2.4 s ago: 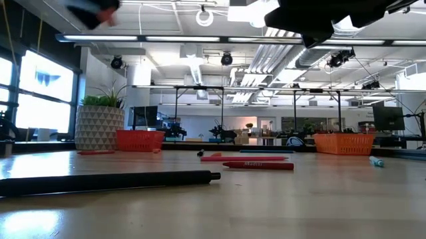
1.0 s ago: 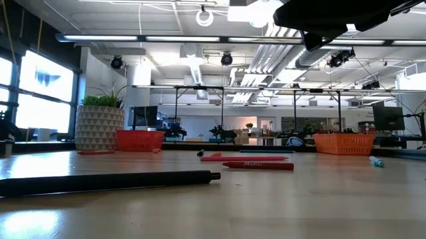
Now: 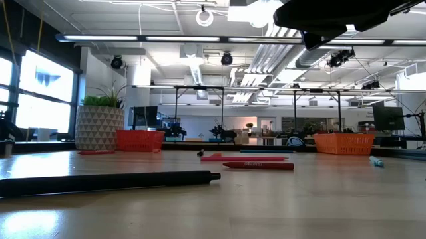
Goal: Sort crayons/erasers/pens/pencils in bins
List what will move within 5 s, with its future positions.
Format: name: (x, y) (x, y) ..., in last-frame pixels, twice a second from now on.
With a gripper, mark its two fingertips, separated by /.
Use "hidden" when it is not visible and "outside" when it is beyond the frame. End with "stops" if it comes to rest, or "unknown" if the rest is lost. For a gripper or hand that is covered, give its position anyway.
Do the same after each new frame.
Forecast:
dark green pencil: hidden hidden hidden hidden hidden hidden hidden (357, 177) (311, 102) (266, 55) (197, 43)
robot's left gripper: outside outside (180, 7)/(180, 7) (190, 42)/(190, 42) (190, 42)/(190, 42) outside outside (164, 3)/(164, 3) outside outside outside
robot's right gripper: (278, 16)/(278, 16) (277, 17)/(277, 17) (323, 36)/(323, 36) outside/(398, 138) outside/(423, 179) outside (422, 202)/(415, 200) (379, 183)/(377, 182) (340, 94)/(338, 94) (284, 51)/(283, 51) (197, 53)/(197, 54)

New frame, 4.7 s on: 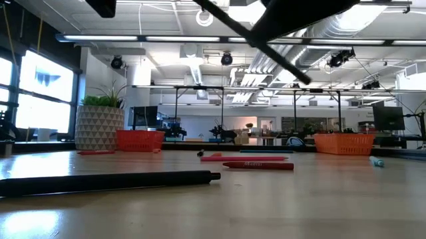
dark green pencil: (248, 37) (163, 48) (113, 52) (113, 61) (141, 52) (170, 23) (152, 18) (134, 13) (142, 19) (154, 48) (160, 97)
robot's left gripper: outside outside outside outside outside outside outside outside outside (158, 52)/(158, 52) (160, 94)/(160, 94)
robot's right gripper: (250, 41)/(249, 41) (162, 45)/(161, 46) (122, 65)/(123, 65) (117, 67)/(117, 67) (159, 73)/(159, 73) (166, 7)/(166, 7) outside outside (141, 25)/(145, 31) (145, 72)/(145, 73) (146, 74)/(146, 74)

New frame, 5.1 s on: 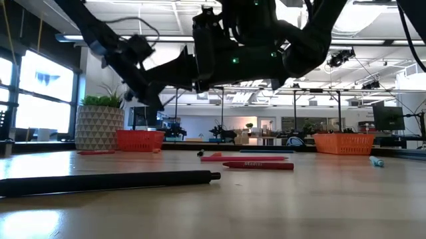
dark green pencil: (161, 107) (158, 121) (158, 122) hidden hidden hidden hidden hidden hidden hidden hidden
robot's left gripper: (160, 103)/(160, 103) (155, 119)/(155, 119) (155, 121)/(155, 121) (154, 121)/(155, 121) (152, 119)/(154, 119) (167, 64)/(167, 64) (171, 40)/(171, 40) (156, 36)/(156, 36) (153, 32)/(153, 32) (155, 37)/(155, 37) (154, 37)/(154, 37)
robot's right gripper: (146, 73)/(146, 73) (146, 76)/(146, 76) (147, 82)/(147, 82) (148, 82)/(148, 82) (148, 83)/(148, 83) (153, 77)/(153, 77) (208, 86)/(208, 86) (233, 122)/(233, 122) (264, 143)/(262, 143) (278, 141)/(273, 143) (284, 167)/(278, 164)

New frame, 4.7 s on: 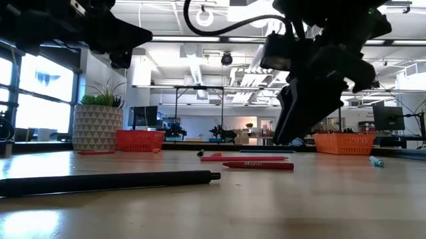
dark red crayon: (259, 165) (259, 165) (249, 162) (272, 125) (315, 110) (327, 127) hidden hidden hidden hidden hidden
robot's left gripper: (155, 38)/(155, 38) (154, 36)/(154, 36) (154, 36)/(154, 36) (154, 36)/(154, 36) (154, 36)/(154, 36) (153, 43)/(153, 43) (154, 44)/(154, 44) (154, 44)/(154, 44) (153, 50)/(153, 50) (152, 49)/(152, 49) (151, 54)/(151, 54)
robot's right gripper: (280, 144)/(275, 144) (282, 170)/(279, 168) (275, 169)/(274, 168) (280, 133)/(280, 133) (332, 104)/(333, 104) (337, 130)/(338, 130) (337, 139)/(339, 139) (338, 138)/(346, 135) (315, 115)/(315, 115) (280, 83)/(280, 83) (366, 105)/(366, 105)

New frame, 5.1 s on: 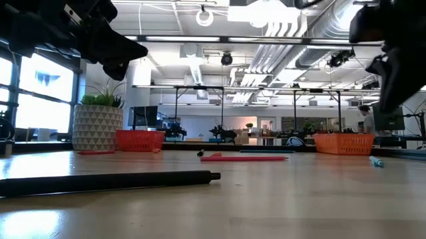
light blue pen: (376, 161) (376, 161) (376, 161) (381, 161) (382, 155) (378, 112) (406, 30) hidden hidden hidden hidden
robot's right gripper: (386, 112)/(383, 113) (384, 150)/(365, 143) (401, 164)/(376, 157) (383, 167)/(371, 163) (358, 162)/(356, 161) (341, 110)/(341, 111) outside outside outside outside outside

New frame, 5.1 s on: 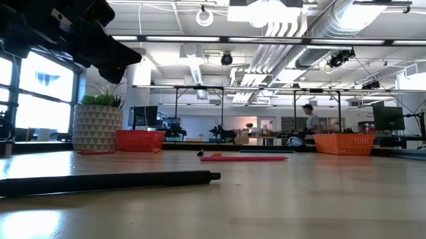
black pen: (105, 183) (105, 183) (105, 183) (105, 183) (105, 183) (105, 183) (116, 189) (154, 154) (177, 113) (177, 63) (162, 16)
robot's left gripper: (146, 61)/(146, 61) (138, 55)/(138, 55) (117, 66)/(117, 66) (113, 66)/(113, 66) (120, 122)/(113, 121) (115, 182)/(94, 195) (85, 210)/(80, 213) (111, 188)/(110, 189) (151, 141)/(150, 141) (154, 145)/(154, 145) outside
robot's right gripper: outside (416, 57)/(416, 57) (282, 96)/(282, 96) (277, 93)/(277, 93) (277, 93)/(277, 93) (275, 94)/(275, 94) (276, 96)/(276, 96) (270, 51)/(264, 60) (272, 53)/(262, 64) (283, 60)/(271, 72) outside

